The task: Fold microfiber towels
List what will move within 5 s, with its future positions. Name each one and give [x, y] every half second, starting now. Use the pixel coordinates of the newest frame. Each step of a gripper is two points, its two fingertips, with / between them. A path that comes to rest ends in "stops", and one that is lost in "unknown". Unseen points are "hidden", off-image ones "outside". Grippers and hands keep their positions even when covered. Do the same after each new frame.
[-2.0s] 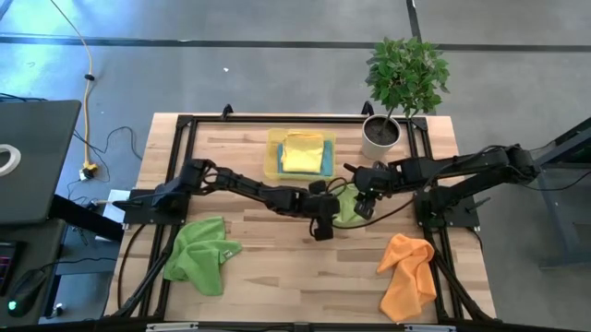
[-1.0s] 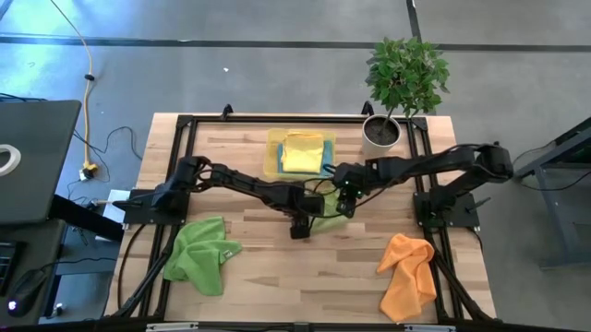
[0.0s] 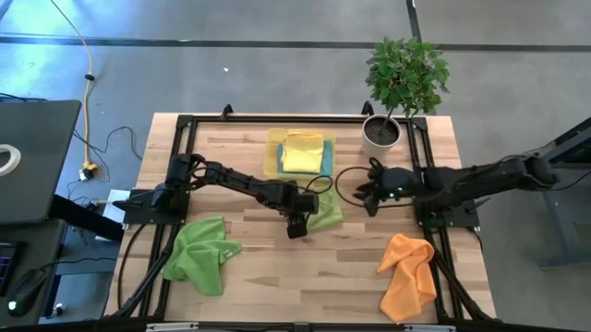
robot's left gripper: [296, 210]/[298, 218] [296, 211]/[298, 220] [296, 211]/[299, 220] [296, 211]/[299, 220] [296, 209]/[299, 218] [297, 209]/[301, 217] [290, 204]/[294, 212] [280, 204]/[286, 212] [279, 211]/[286, 217] [279, 212]/[287, 218] [292, 210]/[300, 215]
robot's right gripper: [353, 194]/[356, 189] [341, 206]/[344, 197] [327, 207]/[328, 197] [318, 215]/[318, 206] [328, 229]/[328, 225] [343, 230]/[343, 225] [346, 214]/[347, 208] [368, 212]/[369, 202] [372, 196]/[375, 186] [373, 179]/[376, 171] [374, 179]/[378, 173]

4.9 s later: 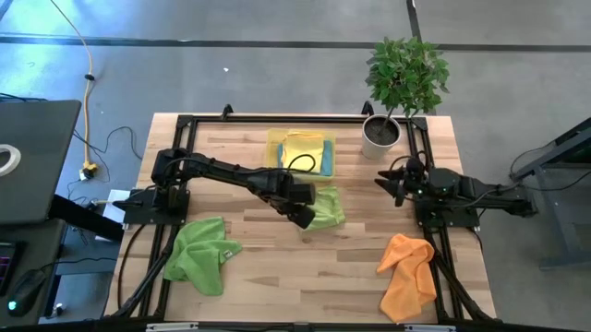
light green towel: [320, 208] [320, 208] [320, 208] [320, 208] [320, 208] [320, 208] [320, 209] [319, 215] [315, 213] [309, 184] [308, 155]
robot's left gripper: [289, 211]/[297, 216] [301, 206]/[309, 211] [319, 209]/[326, 215] [307, 218]/[317, 227] [292, 204]/[306, 212] [294, 191]/[309, 196] [303, 192]/[315, 202] [307, 202]/[311, 207] [312, 210]/[313, 211] [310, 172]/[310, 173] [305, 144]/[305, 145]

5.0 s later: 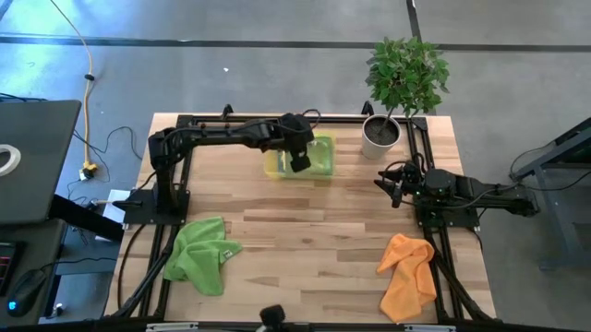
darker green towel: [199, 254] [199, 254] [199, 254] [199, 254] [199, 254] [199, 254] [223, 249] [253, 242] [277, 236] [284, 234] [289, 231]
robot's left gripper: [305, 144]/[305, 145] [302, 144]/[302, 145] [294, 140]/[297, 148] [270, 162]/[275, 173] [222, 215]/[229, 226] [201, 256]/[212, 263] [210, 254]/[221, 260] [247, 253]/[253, 259] [302, 233]/[307, 239] [336, 240]/[338, 247] [314, 271]/[316, 279]

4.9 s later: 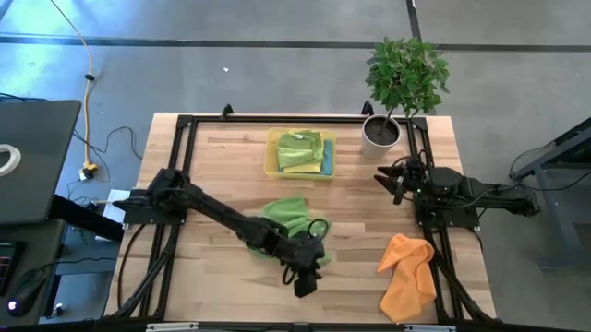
darker green towel: [289, 231] [291, 231] [291, 231] [291, 231] [291, 231] [291, 231] [291, 231] [289, 227] [287, 222] [300, 219] [305, 219]
robot's left gripper: [321, 268]/[322, 277] [300, 280]/[303, 288] [281, 273]/[283, 281] [266, 268]/[268, 277] [229, 255]/[230, 264] [222, 257]/[223, 267] [222, 257]/[219, 266] [248, 255]/[247, 265] [272, 226]/[275, 235] [293, 213]/[298, 220] [300, 210]/[304, 217]
robot's right gripper: [374, 176]/[377, 169] [371, 172]/[371, 166] [352, 194]/[352, 184] [353, 243]/[349, 231] [334, 262]/[329, 250] [322, 267]/[318, 256] [320, 256]/[319, 252] [319, 250]/[319, 250] [308, 216]/[308, 216] [308, 208]/[308, 208] [312, 206]/[312, 206]

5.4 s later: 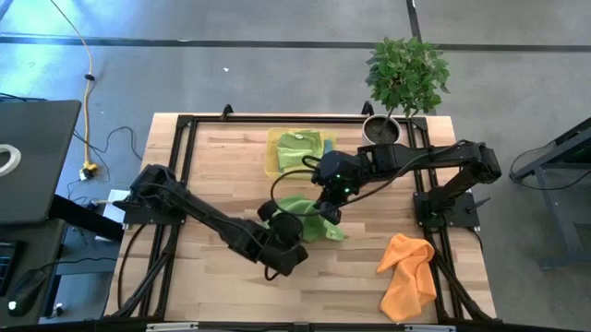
darker green towel: [304, 219] [303, 219] [302, 219] [302, 217] [305, 211] [308, 205] [305, 189] [299, 205] [295, 233] stops
robot's left gripper: [298, 219]/[302, 225] [287, 239]/[292, 245] [274, 237]/[278, 242] [272, 238]/[272, 238] [263, 193]/[263, 193] [265, 189]/[265, 189] [258, 162]/[258, 162] [261, 221]/[261, 221] [259, 273]/[259, 273] [266, 233]/[266, 233] [260, 226]/[260, 226]
robot's right gripper: [315, 207]/[315, 207] [315, 206]/[315, 206] [313, 205]/[313, 205] [316, 204]/[316, 204] [340, 197]/[340, 197] [351, 202]/[351, 202] [350, 170]/[350, 170] [345, 223]/[345, 223] [346, 268]/[346, 268] [343, 239]/[343, 239] [337, 229]/[337, 229]

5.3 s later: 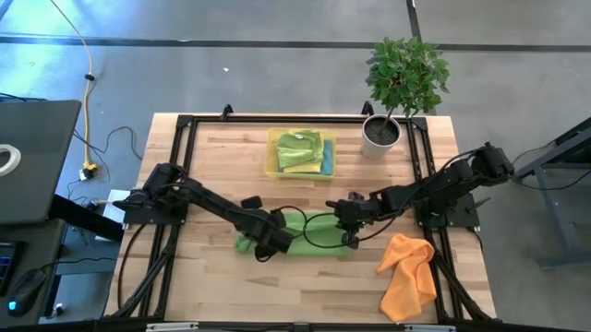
robot's left gripper: [260, 224]/[260, 224] [259, 225]/[259, 225] [253, 221]/[253, 221] [248, 211]/[249, 217] [236, 219]/[236, 227] [233, 230]/[230, 236] [232, 231]/[229, 237] [227, 218]/[224, 224] [230, 216]/[227, 223] [257, 238]/[256, 245] [236, 226]/[235, 233]
robot's right gripper: [337, 227]/[337, 224] [337, 226]/[339, 220] [335, 229]/[336, 223] [331, 231]/[333, 225] [331, 228]/[333, 223] [328, 245]/[329, 239] [329, 246]/[330, 240] [332, 243]/[333, 237] [342, 236]/[343, 230] [339, 236]/[340, 230] [338, 242]/[339, 237]

